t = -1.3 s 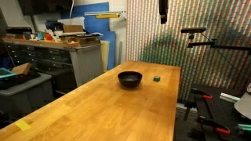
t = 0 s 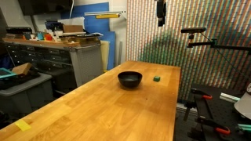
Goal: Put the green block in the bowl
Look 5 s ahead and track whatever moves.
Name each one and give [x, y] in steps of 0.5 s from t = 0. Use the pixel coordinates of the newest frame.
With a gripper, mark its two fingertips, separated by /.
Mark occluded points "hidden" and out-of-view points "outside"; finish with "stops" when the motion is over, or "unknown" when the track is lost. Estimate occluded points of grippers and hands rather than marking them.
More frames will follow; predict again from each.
green block: [157, 79] [157, 79] [157, 79] [157, 79] [157, 79] [157, 79] [157, 79] [157, 79] [157, 79] [156, 78] [152, 72]
gripper: [163, 24]/[161, 26] [162, 34]/[160, 36] [161, 44]/[159, 48] [162, 55]/[159, 59] [161, 64]/[158, 68] [161, 69]/[158, 74] [162, 74]/[160, 78] [161, 75]/[158, 79] [160, 79]/[158, 81] [158, 78]/[157, 80] [155, 73]/[154, 75]

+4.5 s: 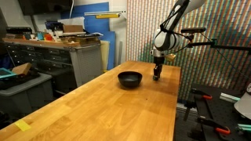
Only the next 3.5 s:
green block: [156, 78] [152, 71] [143, 65] [133, 66] [128, 71] [127, 77] [129, 79] [129, 80]
gripper: [158, 78]/[157, 80] [155, 72]/[153, 74] [146, 65]/[145, 67] [135, 65]/[134, 67] [131, 71]/[129, 74] [130, 77]/[128, 79] [130, 73]/[125, 77] [131, 63]/[125, 67]

